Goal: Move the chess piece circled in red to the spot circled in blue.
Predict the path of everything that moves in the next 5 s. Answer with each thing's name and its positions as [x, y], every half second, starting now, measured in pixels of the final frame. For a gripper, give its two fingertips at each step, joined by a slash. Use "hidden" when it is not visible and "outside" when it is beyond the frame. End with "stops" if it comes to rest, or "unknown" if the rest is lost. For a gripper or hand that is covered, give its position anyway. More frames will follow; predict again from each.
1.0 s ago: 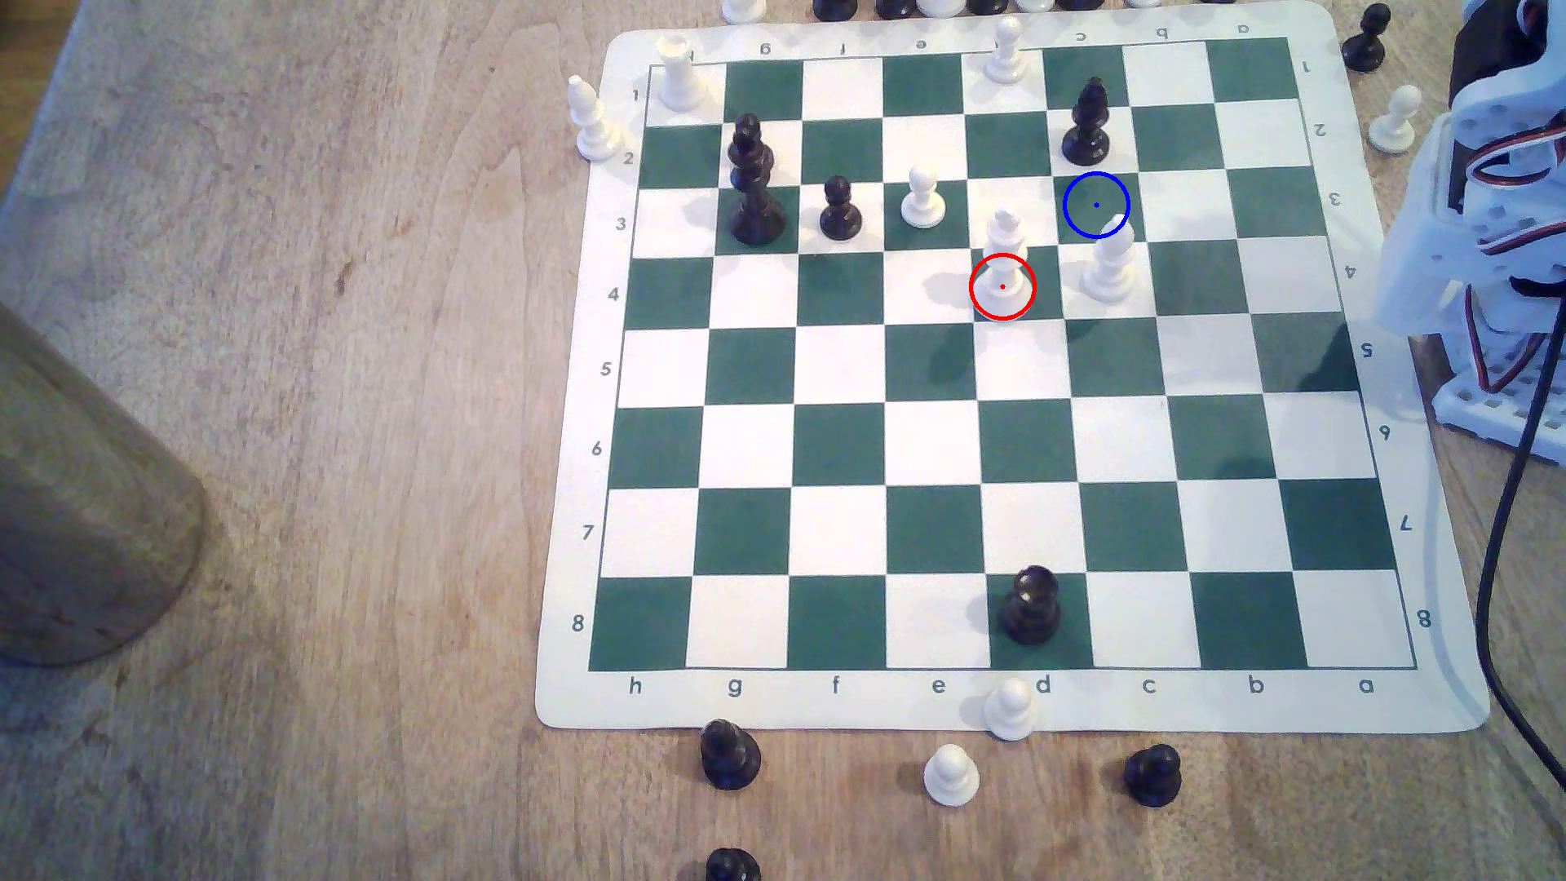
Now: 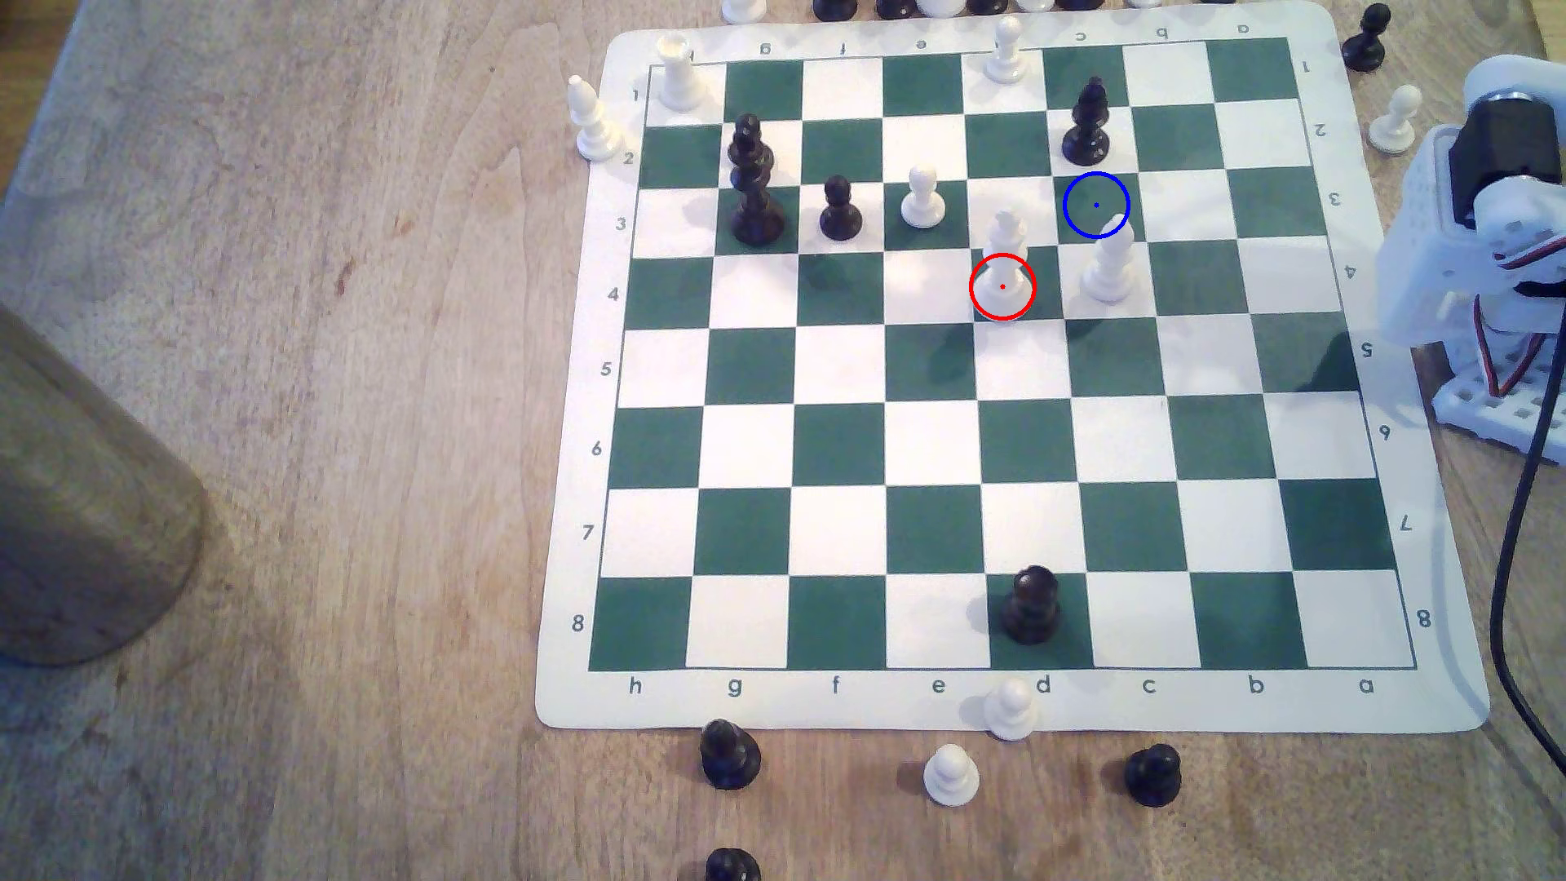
white chess king: [1003, 264] [1003, 264] [1003, 264] [1003, 264] [1003, 264] [1003, 264] [1003, 264] [1003, 264] [1003, 264] [1016, 223] [1032, 172]
gripper: outside [1128, 89]/[1128, 72] [1087, 223]/[1088, 174] [1078, 234]/[1088, 181] [1051, 272]/[1061, 223] [1015, 264]/[1027, 217] [995, 250]/[1008, 201] [981, 242]/[990, 208] [979, 261]/[984, 240] [977, 259]/[981, 240] [1002, 172]/[1009, 155]

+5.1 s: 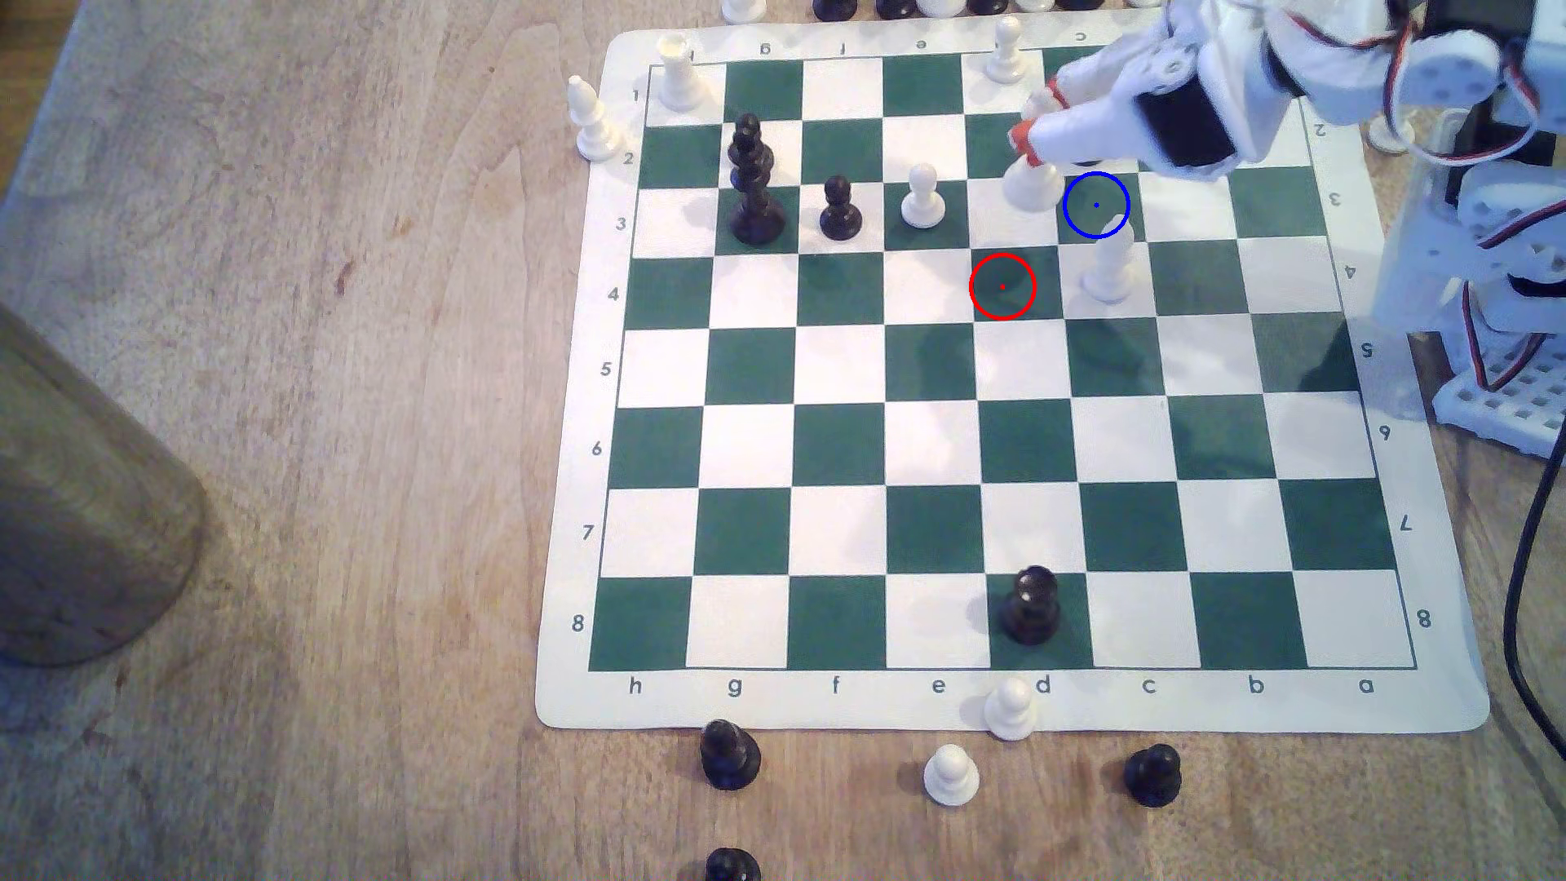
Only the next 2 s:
white chess king: [1035, 161] [1101, 144] [1096, 149] [1094, 174] [1094, 179]
gripper: [1010, 144]/[1018, 127] [1072, 134]/[1082, 118] [1063, 136]/[1072, 120] [1056, 159]/[1065, 143] [1055, 166]/[1064, 149]

